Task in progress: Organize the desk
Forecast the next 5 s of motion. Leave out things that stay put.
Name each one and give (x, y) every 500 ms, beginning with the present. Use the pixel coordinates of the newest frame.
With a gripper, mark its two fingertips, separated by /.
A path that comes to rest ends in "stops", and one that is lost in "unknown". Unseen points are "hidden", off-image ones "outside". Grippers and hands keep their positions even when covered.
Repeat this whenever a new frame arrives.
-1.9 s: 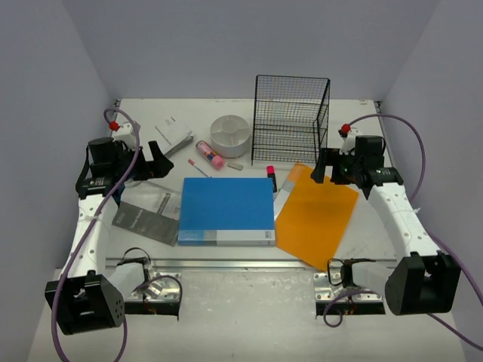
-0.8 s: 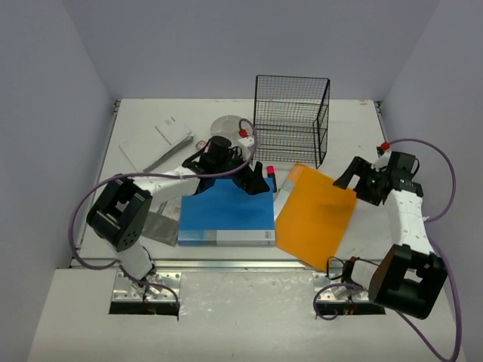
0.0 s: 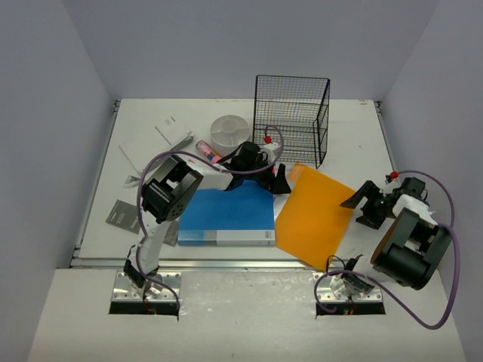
orange folder: (310, 216) (309, 216) (309, 215) (310, 217) (315, 215) (320, 209) (323, 200) (320, 164) (325, 104) (319, 68) (315, 48)
robot's left gripper: (281, 183)/(291, 192) (287, 192)/(295, 198) (287, 194)/(293, 200) (288, 200)/(291, 203) (290, 203)/(292, 205) (291, 201)/(292, 203) (290, 195)/(291, 196) (286, 161)/(287, 162) (285, 106)/(285, 106) (278, 67)/(278, 67) (276, 54)/(277, 55)
robot's right gripper: (342, 205)/(355, 218) (341, 213)/(344, 217) (346, 211)/(346, 211) (346, 210)/(346, 210) (349, 196)/(349, 196) (350, 191)/(350, 191) (346, 181)/(346, 181) (347, 149)/(347, 149) (353, 91)/(353, 91) (344, 59)/(344, 59) (339, 41)/(339, 41)

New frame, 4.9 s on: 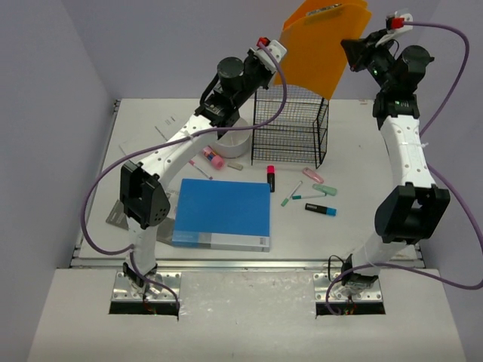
orange folder: (316, 47) (311, 53) (305, 59) (300, 68) (297, 80) (295, 87) (295, 90) (294, 92) (293, 94) (293, 92) (292, 87)
robot's left gripper: (279, 54)/(279, 54) (274, 59)/(274, 59) (272, 63)/(272, 63) (270, 74)/(270, 74) (269, 84)/(269, 85) (266, 91)/(266, 91) (258, 88)/(270, 96) (222, 23)/(253, 35) (231, 67)/(231, 67) (233, 117)/(233, 117) (221, 141)/(225, 145)
robot's right gripper: (342, 40)/(342, 40) (333, 46)/(333, 46) (329, 50)/(329, 50) (323, 60)/(323, 60) (320, 74)/(320, 74) (317, 82)/(317, 82) (306, 82)/(325, 75) (324, 27)/(353, 15) (320, 85)/(320, 85) (294, 96)/(306, 90) (289, 81)/(308, 74)

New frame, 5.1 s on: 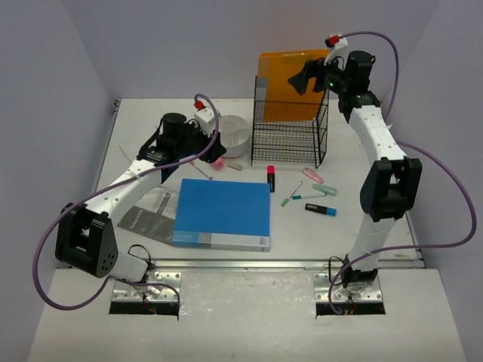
blue folder: (223, 215) (223, 215) (223, 215) (223, 215) (224, 216) (227, 218) (227, 219) (227, 216) (233, 214) (236, 211) (244, 198)
robot's left gripper: (219, 144)/(225, 150) (213, 154)/(221, 164) (199, 176)/(205, 187) (175, 188)/(184, 191) (179, 196)/(185, 195) (188, 195)/(191, 192) (189, 194)/(189, 194) (186, 182)/(186, 182) (195, 178)/(195, 178) (190, 169)/(196, 180) (179, 185)/(185, 194)
robot's right gripper: (290, 78)/(309, 71) (288, 53)/(308, 44) (285, 59)/(306, 49) (268, 119)/(282, 99) (262, 141)/(274, 124) (256, 142)/(267, 125) (249, 146)/(259, 129) (237, 152)/(244, 135) (219, 176)/(223, 163) (222, 182)/(222, 182) (228, 173)/(228, 173)

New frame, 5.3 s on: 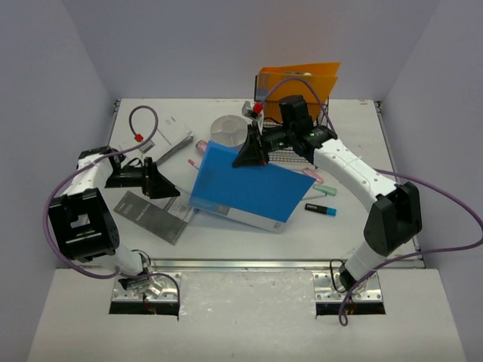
blue folder: (250, 187) (245, 179) (237, 169) (234, 170) (229, 172) (222, 173) (221, 177) (224, 181) (224, 185) (226, 182) (230, 179)
robot's left gripper: (176, 186)/(180, 193) (170, 182)/(175, 188) (184, 190)/(189, 191) (194, 175)/(198, 176) (195, 165)/(195, 165) (193, 161)/(193, 162) (194, 160)/(195, 161) (206, 165)/(206, 167) (206, 167)/(206, 168) (208, 166)/(208, 167) (209, 153)/(210, 159)
robot's right gripper: (232, 165)/(232, 165) (234, 147)/(234, 147) (230, 133)/(230, 133) (226, 133)/(226, 133) (225, 134)/(225, 134) (249, 125)/(257, 116) (250, 169)/(249, 149) (246, 175)/(248, 156) (275, 168)/(281, 145) (252, 177)/(253, 158) (245, 164)/(245, 164)

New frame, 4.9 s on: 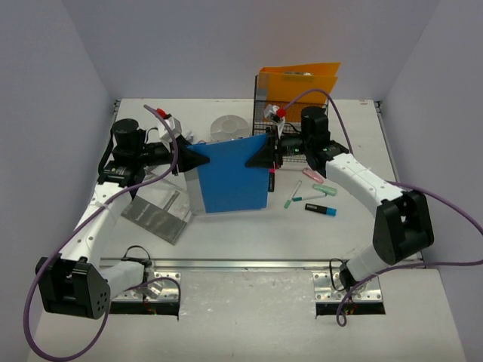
blue folder: (228, 175) (237, 195) (241, 201) (243, 193) (243, 190) (243, 196) (241, 193) (247, 154) (286, 93) (298, 73) (303, 65)
robot's left gripper: (210, 158)/(210, 160) (206, 163)/(210, 176) (208, 180)/(212, 192) (215, 180)/(217, 186) (217, 174)/(218, 178) (213, 182)/(217, 196) (214, 189)/(216, 194) (222, 155)/(224, 158) (254, 86)/(258, 88) (274, 58)/(278, 61) (279, 61)/(282, 63)
robot's right gripper: (245, 164)/(245, 164) (254, 176)/(254, 176) (261, 192)/(261, 192) (261, 178)/(261, 178) (262, 183)/(262, 183) (261, 205)/(264, 187) (262, 197)/(262, 195) (270, 146)/(270, 146) (301, 101)/(301, 101) (317, 82)/(317, 82) (322, 73)/(322, 73)

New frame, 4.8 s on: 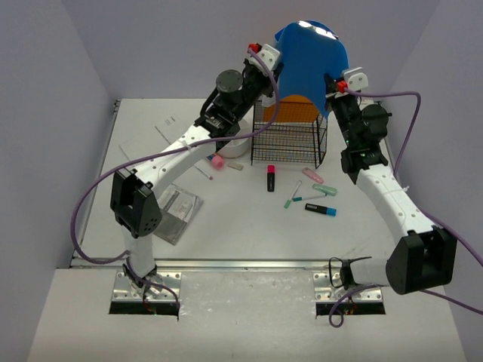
orange folder: (294, 94) (294, 93) (294, 90) (294, 88) stops
blue folder: (305, 66) (301, 64) (299, 63) (298, 60) (295, 63) (294, 70) (292, 80) (291, 90) (292, 96) stops
robot's left gripper: (280, 61)/(283, 63) (274, 58)/(277, 61) (273, 57)/(277, 60) (273, 60)/(276, 62) (269, 62)/(272, 64) (269, 70)/(271, 72) (268, 80)/(271, 82) (261, 85)/(271, 92) (254, 46)/(273, 59) (155, 48)/(177, 54) (137, 160)/(149, 158)
robot's right gripper: (324, 74)/(324, 74) (317, 71)/(317, 71) (316, 68)/(316, 68) (317, 61)/(317, 61) (312, 64)/(312, 64) (311, 72)/(311, 72) (309, 81)/(309, 80) (303, 92)/(319, 80) (312, 50)/(337, 32) (317, 72)/(339, 52) (268, 155)/(276, 147)

